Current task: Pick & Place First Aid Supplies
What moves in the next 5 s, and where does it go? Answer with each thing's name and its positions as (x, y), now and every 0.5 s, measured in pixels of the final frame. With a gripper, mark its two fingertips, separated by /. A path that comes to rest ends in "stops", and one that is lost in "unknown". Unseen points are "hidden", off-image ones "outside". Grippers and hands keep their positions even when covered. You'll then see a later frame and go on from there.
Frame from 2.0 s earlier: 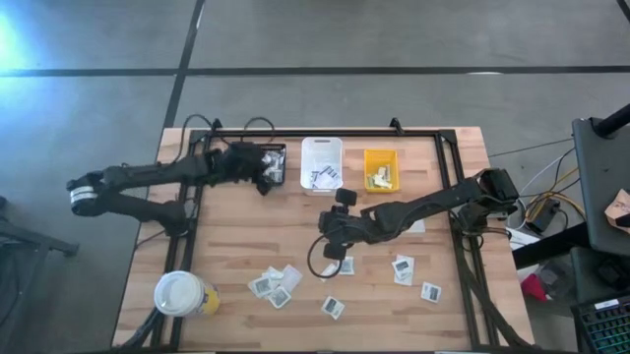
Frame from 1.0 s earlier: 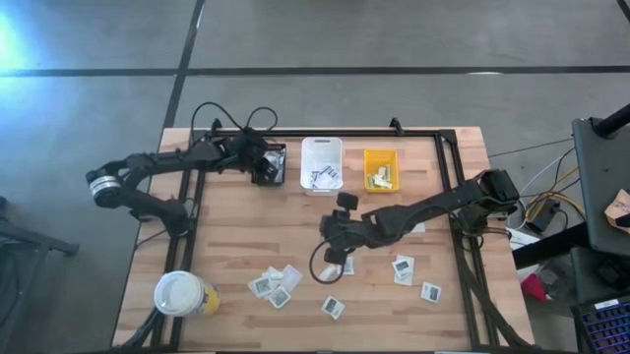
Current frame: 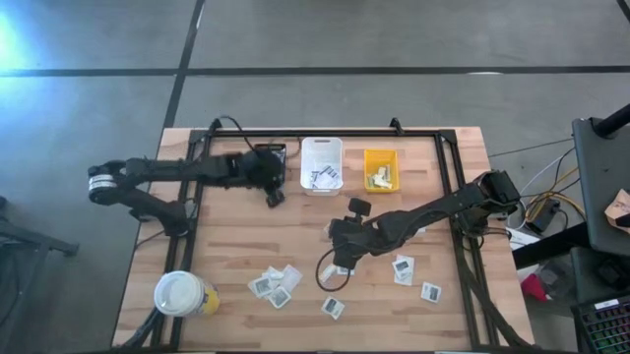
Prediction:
robot's left gripper: (280, 175)/(282, 180) (299, 210)/(299, 211) (313, 215)/(313, 215) (324, 226)/(324, 226) (325, 224)/(325, 224) (328, 228)/(328, 228) (326, 228)/(326, 228) (326, 228)/(326, 228) (321, 229)/(321, 229) (320, 234)/(320, 234) (319, 236)/(319, 236)
robot's right gripper: (336, 230)/(337, 227) (347, 230)/(348, 228) (355, 228)/(355, 228) (348, 228)/(348, 228) (339, 228)/(339, 228) (337, 223)/(337, 223) (337, 227)/(337, 227) (338, 230)/(338, 230) (337, 225)/(337, 225) (337, 231)/(336, 229) (335, 232)/(333, 228)

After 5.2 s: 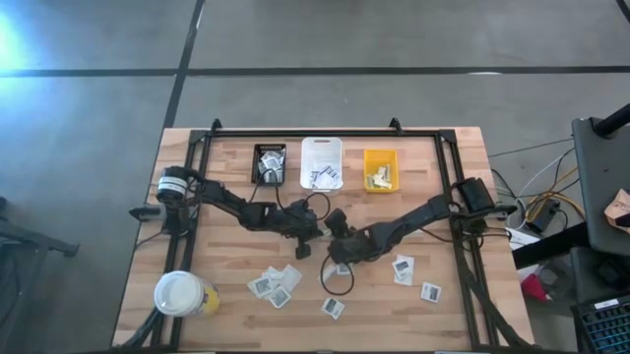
wrapped bandage strip: (326, 233) (325, 234) (323, 236) (321, 240) (319, 241) (330, 221) (344, 196) (360, 172) (374, 173) (378, 173) (380, 174)
robot's left gripper: (319, 236)/(319, 236) (318, 240)/(318, 240) (318, 237)/(318, 237) (319, 234)/(319, 234) (308, 217)/(308, 217) (291, 209)/(291, 209) stops
robot's right gripper: (334, 233)/(332, 230) (332, 231)/(331, 229) (329, 232)/(329, 232) (328, 237)/(328, 237) (327, 239)/(327, 239) (329, 229)/(329, 229) (339, 204)/(339, 204) (370, 176)/(370, 176) (379, 178)/(379, 178) (380, 177)/(381, 177) (370, 181)/(374, 177)

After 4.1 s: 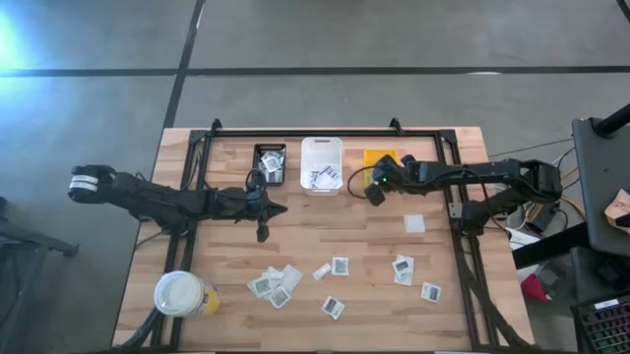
white square packet with gray label: (262, 286) (262, 286) (262, 286) (262, 286) (262, 286) (262, 286) (262, 286) (263, 286) (268, 281) (278, 268) (286, 257)
white square packet: (272, 280) (272, 280) (272, 280) (272, 280) (272, 280) (272, 280) (272, 280) (272, 280) (276, 276) (285, 263) (294, 250)
white square packet: (259, 287) (259, 287) (259, 287) (259, 287) (259, 287) (259, 287) hidden hidden hidden (278, 271) (287, 260)
wrapped bandage strip: (276, 272) (276, 272) (276, 272) (276, 272) (276, 272) (276, 272) (276, 272) (276, 272) (279, 270) (291, 256) (298, 243)
robot's left gripper: (287, 209)/(287, 209) (287, 210)/(287, 210) (287, 212)/(287, 212) (289, 214)/(290, 219) (284, 239)/(284, 247) (266, 280)/(264, 287) (260, 294)/(258, 301) (258, 294)/(258, 295) (262, 286)/(262, 287) (269, 272)/(269, 272) (277, 259)/(277, 259)
robot's right gripper: (380, 178)/(380, 178) (379, 177)/(381, 176) (367, 183)/(371, 180) (358, 215)/(359, 213) (357, 236)/(357, 234) (347, 254)/(347, 252) (330, 268)/(330, 265) (323, 273)/(323, 270) (322, 272)/(322, 269) (314, 260)/(315, 258) (307, 239)/(308, 237)

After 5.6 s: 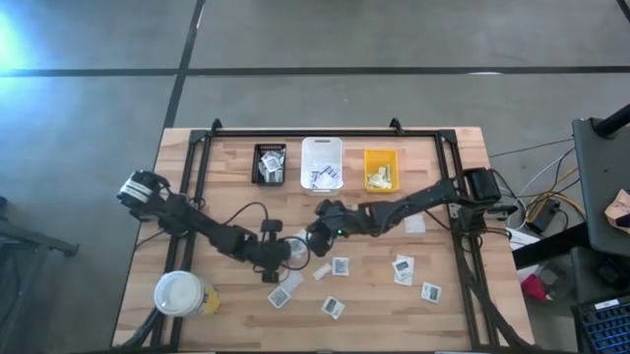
white square packet with gray label: (292, 250) (293, 249) (294, 249) (294, 249) (294, 249) (296, 249) (297, 248) (300, 245) (306, 239) hidden hidden
wrapped bandage strip: (305, 236) hidden hidden hidden hidden hidden hidden (293, 249) stops
robot's left gripper: (286, 252)/(286, 252) (286, 251)/(286, 251) (286, 251)/(286, 251) (286, 251)/(286, 251) (288, 251)/(288, 251) (290, 250)/(290, 250) (292, 249)/(292, 249) (286, 242)/(286, 242) (282, 228)/(282, 228) (284, 213)/(285, 220) (285, 203)/(287, 215)
robot's right gripper: (307, 230)/(308, 229) (301, 215)/(302, 214) (294, 216)/(295, 215) (301, 236)/(302, 235) (301, 238)/(304, 234) (299, 247)/(302, 242) (301, 246)/(301, 246) (302, 250)/(302, 250) (309, 248)/(309, 248) (315, 230)/(315, 230) (334, 218)/(334, 218)

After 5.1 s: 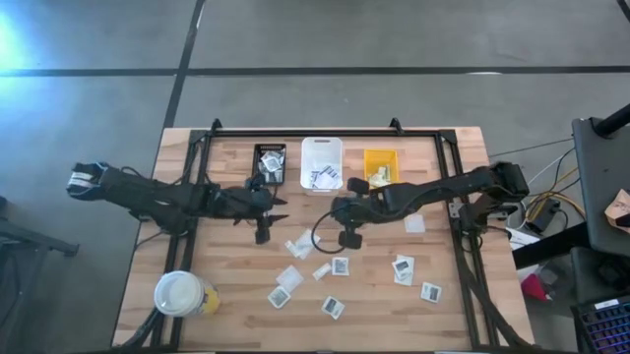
white square packet with gray label: hidden hidden (315, 219) (315, 219) (314, 219) (298, 200) (286, 186) (276, 174) (269, 169) stops
robot's left gripper: (286, 203)/(288, 214) (291, 201)/(292, 212) (307, 211)/(306, 222) (311, 213)/(311, 220) (310, 218)/(310, 218) (301, 204)/(301, 204) (272, 160)/(272, 160) (271, 162)/(271, 162) (270, 166)/(270, 166) (263, 153)/(267, 156) (279, 159)/(282, 163)
robot's right gripper: (338, 214)/(338, 214) (337, 215)/(337, 215) (322, 221)/(322, 221) (318, 220)/(318, 220) (318, 220)/(318, 220) (327, 218)/(329, 211) (343, 218)/(344, 212) (348, 220)/(350, 216) (348, 221)/(350, 217) (349, 225)/(350, 221) (350, 237)/(351, 233)

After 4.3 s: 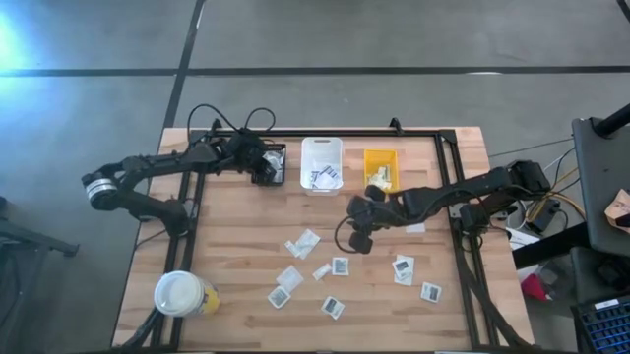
robot's left gripper: (268, 163)/(269, 164) (269, 147)/(274, 151) (289, 193)/(290, 197) (293, 226)/(293, 229) (294, 230)/(294, 232) (299, 242)/(299, 244) (295, 249)/(295, 249) (292, 247)/(292, 247) (290, 248)/(290, 248) stops
robot's right gripper: (348, 223)/(350, 219) (349, 231)/(350, 228) (346, 245)/(347, 242) (339, 248)/(340, 245) (342, 248)/(342, 246) (329, 247)/(330, 245) (318, 249)/(319, 246) (318, 246)/(318, 243) (317, 237)/(316, 234) (321, 248)/(317, 244) (317, 245)/(313, 241)

